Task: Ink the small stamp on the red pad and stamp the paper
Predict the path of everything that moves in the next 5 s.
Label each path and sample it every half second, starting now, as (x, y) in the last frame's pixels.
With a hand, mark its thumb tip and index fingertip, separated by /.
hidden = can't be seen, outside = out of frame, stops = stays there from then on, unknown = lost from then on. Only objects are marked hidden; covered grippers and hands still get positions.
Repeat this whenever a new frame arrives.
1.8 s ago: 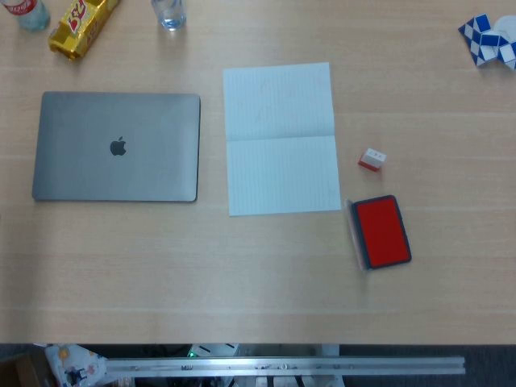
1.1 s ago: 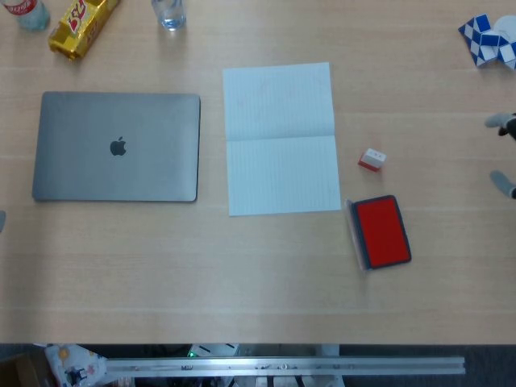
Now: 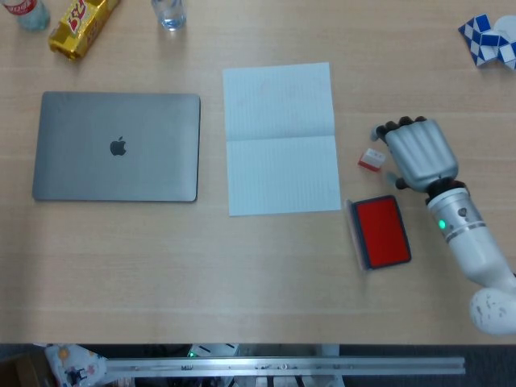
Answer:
small white and red stamp: (373, 160) (373, 160) (370, 162) (369, 165) (369, 166) (369, 166) (369, 166) (369, 165) (386, 168) (398, 203) (390, 217)
right robot hand: (389, 175)/(374, 138) (382, 174)/(371, 147) (380, 179)/(370, 155) (380, 180)/(370, 157) (376, 174)/(368, 155) (375, 171)/(370, 158) (375, 170)/(372, 160) (374, 168)/(371, 158) (389, 173)/(385, 163) (402, 207)/(397, 198) (394, 223)/(387, 212)

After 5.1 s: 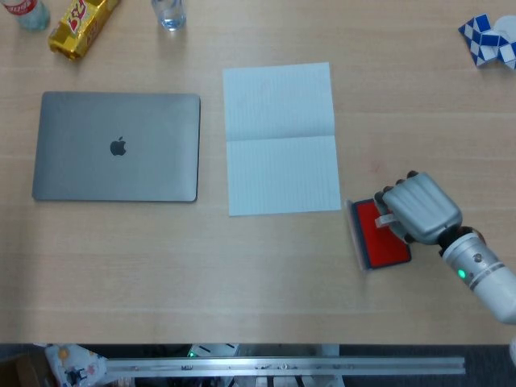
small white and red stamp: (389, 220) (388, 222) (389, 223) (388, 215) (363, 186) (332, 181) (319, 184) (316, 187) (315, 188) (315, 188) (317, 171)
right robot hand: (392, 226)/(385, 215) (391, 227)/(385, 216) (393, 228)/(385, 218) (393, 220)/(385, 209) (368, 190)/(362, 179) (337, 184)/(331, 173) (324, 187)/(318, 177) (321, 189)/(315, 179) (320, 190)/(314, 180) (320, 190)/(314, 180) (323, 173)/(316, 164)

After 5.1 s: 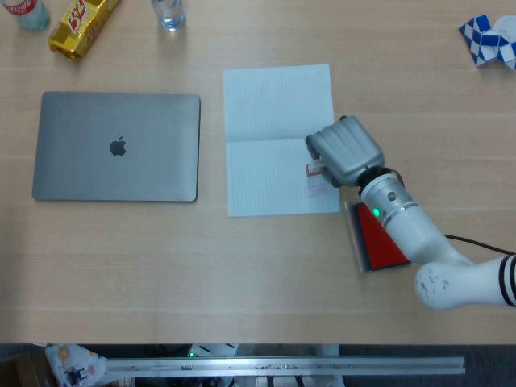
right robot hand: (323, 169)/(317, 160) (319, 172)/(313, 162) (319, 176)/(312, 165) (320, 177)/(313, 166) (320, 177)/(313, 166) (321, 177)/(314, 166) (321, 159)/(314, 149) (319, 160)/(313, 151) (317, 164)/(309, 155) stops

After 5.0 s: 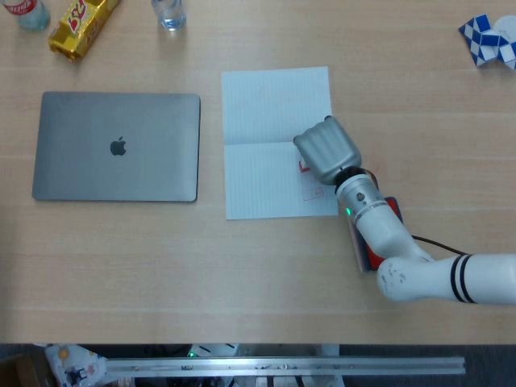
small white and red stamp: (309, 163) (310, 163) (311, 163) (312, 164) (317, 150) (367, 161) (381, 169) stops
right robot hand: (314, 166)/(307, 156) (316, 166)/(309, 156) (317, 166)/(310, 156) (318, 166)/(310, 156) (324, 153)/(317, 143) (371, 164)/(365, 154) (386, 173)/(379, 162) (385, 176)/(378, 165) (388, 175)/(380, 164) (387, 174)/(379, 164) (386, 175)/(376, 162)

